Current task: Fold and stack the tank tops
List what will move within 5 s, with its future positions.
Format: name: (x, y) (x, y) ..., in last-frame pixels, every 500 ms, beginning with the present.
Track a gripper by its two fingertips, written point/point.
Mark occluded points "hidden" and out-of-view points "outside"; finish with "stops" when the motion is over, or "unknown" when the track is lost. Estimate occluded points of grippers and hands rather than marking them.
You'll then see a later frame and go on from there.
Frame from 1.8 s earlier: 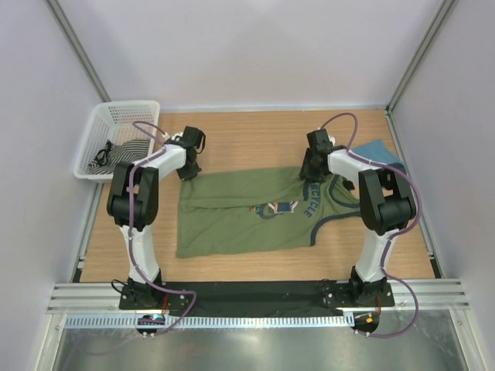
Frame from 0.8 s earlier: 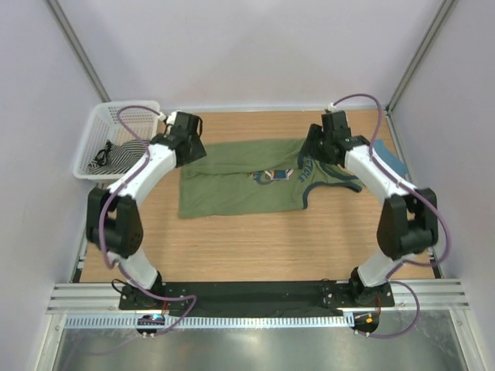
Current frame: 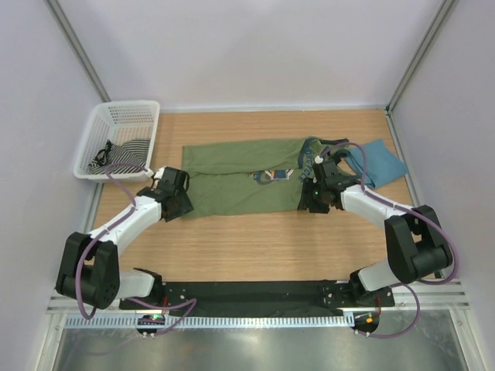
green tank top: (258, 175) (258, 175) (258, 175) (258, 175) (261, 167) (264, 164) (264, 163) (265, 162) (265, 162) (265, 162) (265, 173)
robot's left gripper: (176, 215)/(187, 210) (178, 214)/(188, 208) (179, 220)/(188, 215) (183, 214)/(183, 214) (181, 189)/(181, 189) (180, 161)/(181, 161) (183, 152)/(183, 152) (179, 160)/(192, 151) (184, 168)/(194, 162) (190, 168)/(190, 168) (196, 206)/(197, 206)
robot's right gripper: (299, 208)/(310, 210) (302, 208)/(303, 208) (302, 208)/(302, 208) (303, 207)/(304, 207) (301, 182)/(302, 182) (297, 157)/(297, 157) (297, 150)/(299, 151) (293, 154)/(308, 158) (300, 175)/(315, 179) (301, 178)/(315, 184) (304, 171)/(315, 175)

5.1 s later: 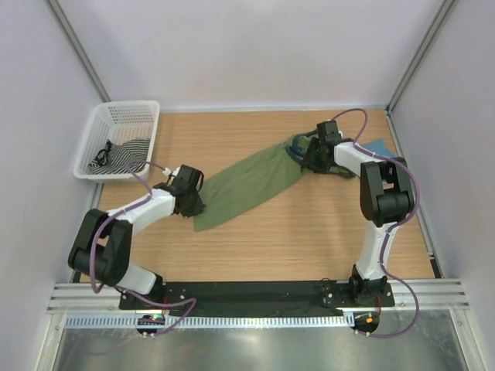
green tank top: (265, 176) (258, 183) (259, 189) (257, 198) (257, 198) (257, 198) (257, 198) (257, 198) (258, 195) (265, 186) (265, 186)
robot's left gripper: (199, 212)/(199, 212) (222, 240)/(222, 240) (243, 258)/(245, 258) (222, 270)/(243, 263) (199, 246)/(220, 236) (218, 185)/(233, 179) (236, 165)/(247, 160) (236, 162)/(247, 157) (242, 156)/(242, 156) (231, 156)/(238, 151) (232, 195)/(243, 191)
robot's right gripper: (303, 167)/(314, 171) (286, 141)/(299, 148) (276, 127)/(283, 135) (270, 122)/(282, 132) (280, 129)/(298, 139) (293, 153)/(303, 158) (286, 164)/(293, 168) (281, 162)/(285, 164) (281, 156)/(281, 156) (278, 147)/(286, 152) (294, 195)/(305, 199)

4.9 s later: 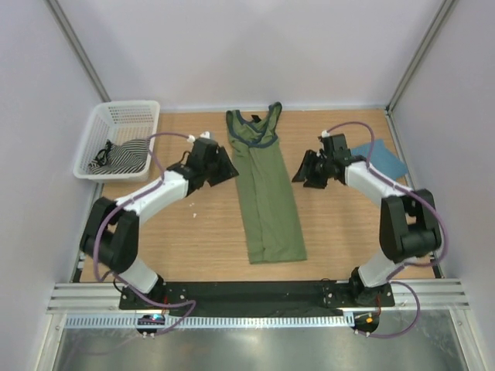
green tank top: (265, 186) (265, 186) (265, 186) (265, 187) (260, 188) (257, 174) (257, 164) (257, 162) stops
robot's left gripper: (227, 178)/(238, 173) (236, 251)/(248, 249) (248, 256)/(259, 254) (252, 258)/(258, 257) (242, 261)/(242, 261) (235, 222)/(235, 222) (230, 187)/(231, 186) (235, 176)/(235, 176) (233, 170)/(233, 170) (227, 172)/(235, 168) (226, 175)/(237, 171)
robot's right gripper: (293, 181)/(303, 185) (296, 235)/(308, 237) (302, 254)/(310, 256) (301, 259)/(301, 259) (297, 252)/(297, 252) (286, 215)/(286, 215) (288, 178)/(288, 178) (284, 170)/(284, 170) (282, 163)/(282, 163) (274, 160)/(290, 161) (278, 167)/(286, 167)

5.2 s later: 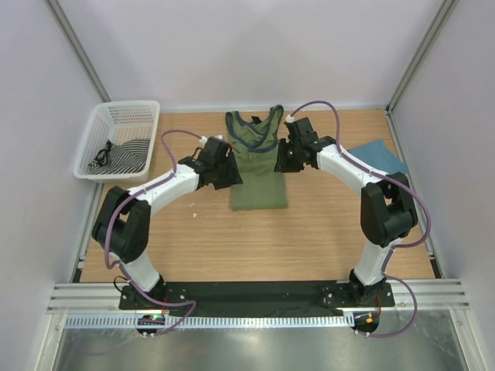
green tank top: (257, 160) (258, 158) (260, 156) (261, 154) (261, 154) (260, 162) (258, 177) (256, 186) stops
robot's left gripper: (231, 184)/(241, 181) (235, 193)/(245, 190) (232, 192)/(242, 189) (233, 170)/(244, 166) (240, 200)/(249, 197) (242, 203)/(242, 202) (234, 235)/(235, 235) (215, 217)/(231, 215) (221, 198)/(234, 196) (228, 194)/(236, 193) (233, 191)/(233, 190)
robot's right gripper: (275, 170)/(281, 171) (252, 172)/(255, 174) (257, 159)/(264, 164) (282, 160)/(294, 165) (290, 192)/(297, 194) (290, 198)/(290, 198) (290, 226)/(290, 226) (286, 209)/(295, 210) (278, 195)/(290, 197) (279, 193)/(284, 193) (280, 191)/(280, 191)

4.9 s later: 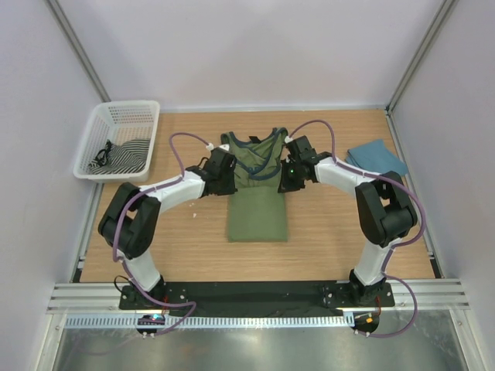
green tank top: (256, 186) (256, 185) (256, 182) (256, 180) (256, 180) (256, 181) (255, 182) (255, 182) (255, 184) (252, 194) (249, 197)
robot's left gripper: (233, 191)/(233, 191) (232, 183)/(232, 183) (232, 164)/(232, 164) (223, 173)/(237, 171) (224, 207)/(239, 206) (229, 223)/(238, 221) (229, 229)/(237, 227) (225, 234)/(236, 232) (235, 231)/(235, 231) (233, 243)/(234, 243) (231, 225)/(232, 225)
robot's right gripper: (280, 191)/(280, 191) (281, 183)/(281, 183) (283, 166)/(283, 166) (277, 172)/(289, 174) (284, 206)/(293, 207) (281, 221)/(285, 222) (282, 224)/(290, 226) (281, 228)/(290, 229) (283, 231)/(283, 231) (289, 233)/(289, 233) (290, 206)/(290, 206)

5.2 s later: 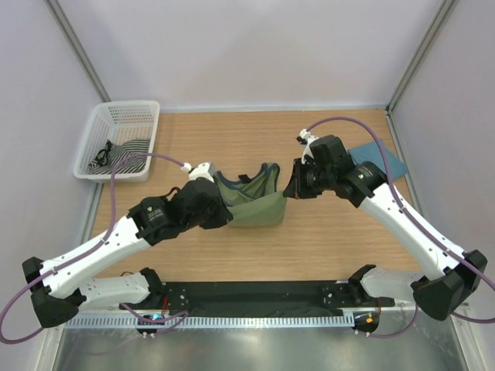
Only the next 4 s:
green tank top: (249, 197) (247, 193) (244, 183) stops
robot's left gripper: (231, 215)/(231, 215) (218, 198)/(218, 198) (217, 163)/(218, 162) (205, 171)/(228, 160) (208, 184)/(228, 173) (217, 180)/(232, 171) (225, 176)/(234, 170) (216, 177)/(234, 167) (212, 179)/(232, 169)
robot's right gripper: (285, 194)/(285, 194) (277, 181)/(277, 181) (268, 147)/(268, 147) (269, 150)/(285, 154) (269, 165)/(283, 168) (271, 170)/(275, 171) (260, 177)/(260, 177) (269, 163)/(277, 168) (263, 173)/(281, 177)

